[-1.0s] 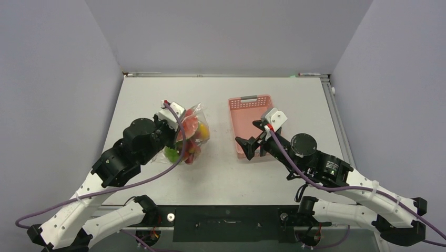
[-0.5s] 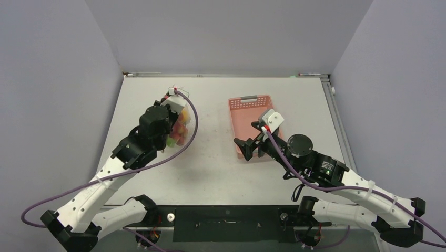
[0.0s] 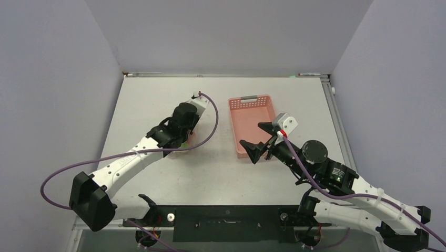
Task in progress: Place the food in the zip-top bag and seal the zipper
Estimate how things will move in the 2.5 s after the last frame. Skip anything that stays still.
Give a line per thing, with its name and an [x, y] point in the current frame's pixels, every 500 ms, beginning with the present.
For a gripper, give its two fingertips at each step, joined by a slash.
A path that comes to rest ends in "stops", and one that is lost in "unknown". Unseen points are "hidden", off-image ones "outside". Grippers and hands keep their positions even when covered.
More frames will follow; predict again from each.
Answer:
clear zip-top bag of toy food: [183, 136] [192, 136] [194, 138] [200, 145] [202, 147] [204, 148]
robot's left gripper: [187, 117]/[188, 118] [209, 140]/[210, 141] [210, 145]/[227, 157] [211, 137]/[229, 150] [190, 127]/[211, 133] [167, 124]/[190, 127]
robot's right gripper: [240, 140]/[257, 123] [238, 141]/[256, 124] [238, 145]/[258, 128] [238, 146]/[258, 131] [241, 138]/[261, 128] [267, 122]/[287, 122]

